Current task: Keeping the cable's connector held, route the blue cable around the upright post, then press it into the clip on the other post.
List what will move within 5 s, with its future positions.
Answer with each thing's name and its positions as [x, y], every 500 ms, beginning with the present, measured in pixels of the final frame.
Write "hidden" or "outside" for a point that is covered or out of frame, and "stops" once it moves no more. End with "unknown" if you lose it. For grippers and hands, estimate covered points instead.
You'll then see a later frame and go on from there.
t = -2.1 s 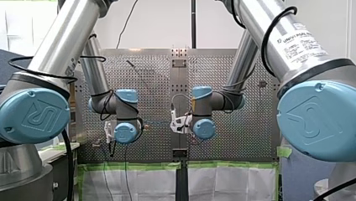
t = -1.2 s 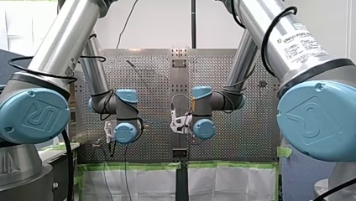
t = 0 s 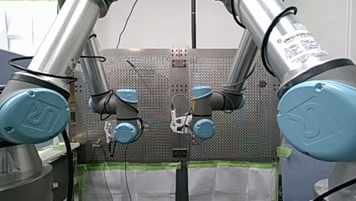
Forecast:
blue cable: [126, 151] [126, 151] [126, 151] [126, 151] [126, 151] [126, 152] [125, 154] [125, 154] [125, 153] [125, 149] [124, 143]
robot's left gripper: [140, 123] [140, 123] [140, 123] [140, 123] [140, 123] [140, 123] [139, 128] [139, 128] [139, 129] [139, 123] [137, 114]
robot's right gripper: [191, 118] [191, 118] [191, 118] [191, 118] [191, 118] [190, 118] [189, 125] [189, 126] [189, 126] [184, 112] [183, 88]

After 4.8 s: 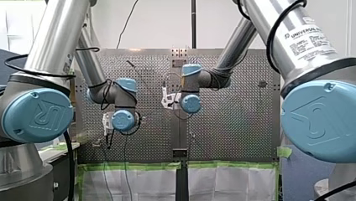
blue cable: [125, 146] [121, 139] [121, 132] [119, 126] [116, 124] [113, 119] [112, 115] [111, 112] [110, 108] [111, 110] [111, 112]
robot's left gripper: [138, 118] [136, 107] [135, 94] [130, 83] [126, 82] [123, 72] [122, 66] [122, 56] [120, 46] [120, 45] [118, 50]
robot's right gripper: [182, 97] [182, 74] [181, 64] [180, 56] [182, 63] [183, 68] [183, 55] [181, 52] [177, 46] [175, 37] [172, 43]

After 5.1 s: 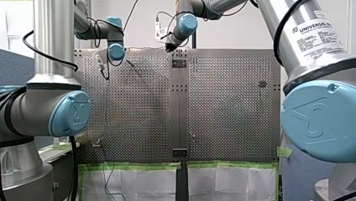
blue cable: [111, 112] [112, 115] [112, 119] [113, 122] [121, 127] [127, 129] [128, 130] [123, 129] [125, 127] [131, 124] [132, 120]
robot's left gripper: [118, 52] [115, 57] [117, 63] [118, 70] [121, 72] [121, 73] [120, 76] [123, 79] stops
robot's right gripper: [171, 45] [169, 53] [167, 56] [169, 66] [170, 77] [169, 84] [169, 91] [170, 103] [172, 115] [173, 133] [177, 155]

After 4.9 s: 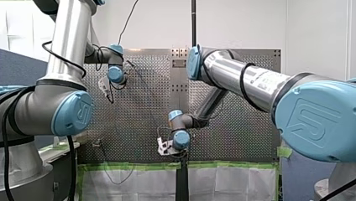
blue cable: [132, 120] [132, 118] [133, 115] [133, 114] [133, 113] [135, 113] stops
robot's left gripper: [123, 79] [123, 79] [124, 79] [123, 79] [123, 80] [125, 83] [125, 84] [126, 85] [126, 89] [129, 88] [125, 87]
robot's right gripper: [176, 150] [184, 166] [201, 170] [205, 172] [207, 158] [208, 153] [208, 155] [211, 167] stops

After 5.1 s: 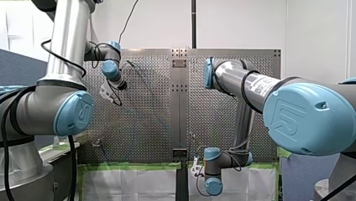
robot's left gripper: [124, 86] [118, 86] [110, 85] [119, 85] [121, 81] [118, 78] [117, 76] [123, 69] [123, 70] [121, 68] [119, 62]

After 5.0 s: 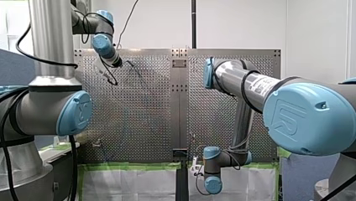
robot's left gripper: [119, 62] [120, 51] [125, 48] [122, 54] [125, 51] [126, 55] [129, 54] [126, 54] stops

